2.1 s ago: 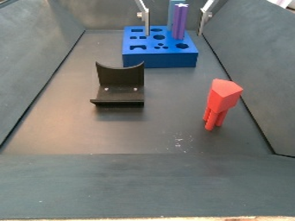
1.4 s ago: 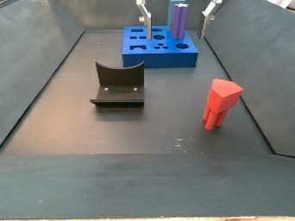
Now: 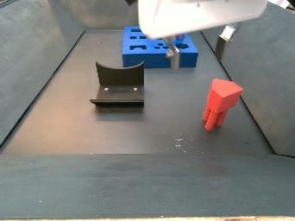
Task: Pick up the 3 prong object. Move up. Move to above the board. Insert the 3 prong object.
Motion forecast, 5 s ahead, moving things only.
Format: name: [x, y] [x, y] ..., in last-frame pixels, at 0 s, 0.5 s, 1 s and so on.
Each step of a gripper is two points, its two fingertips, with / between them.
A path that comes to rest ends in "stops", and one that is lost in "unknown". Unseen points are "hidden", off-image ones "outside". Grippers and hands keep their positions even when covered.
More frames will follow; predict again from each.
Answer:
red three-prong object: [222, 102] [222, 102] [222, 102] [222, 102] [221, 100] [218, 97] [219, 91] [226, 69] [230, 37] [239, 9] [229, 0]
gripper: [179, 69]/[216, 59] [192, 79]/[228, 69] [199, 87]/[234, 76] [203, 97]/[237, 85] [212, 97]/[227, 91] [208, 94]/[224, 89] [209, 88]/[225, 83] [214, 66]/[231, 62] [221, 26]/[238, 23] outside outside

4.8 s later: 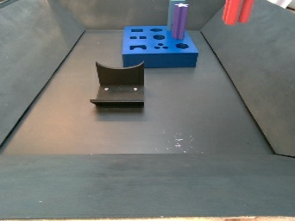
red three-prong object: [243, 0] [207, 0] hidden hidden hidden hidden hidden [165, 0] [165, 4] [166, 12] [167, 19]
gripper: outside outside outside outside outside outside outside outside outside [159, 0]/outside [159, 15]/[172, 13]

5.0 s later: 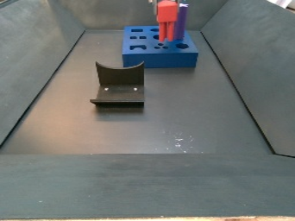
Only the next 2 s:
red three-prong object: [167, 19] [165, 26] [163, 29] [163, 34] [163, 37]
gripper: [159, 15]/[172, 13] [158, 20]/[170, 19] [155, 23]/[168, 22] [156, 30]/[168, 29] [156, 33]/[168, 31]

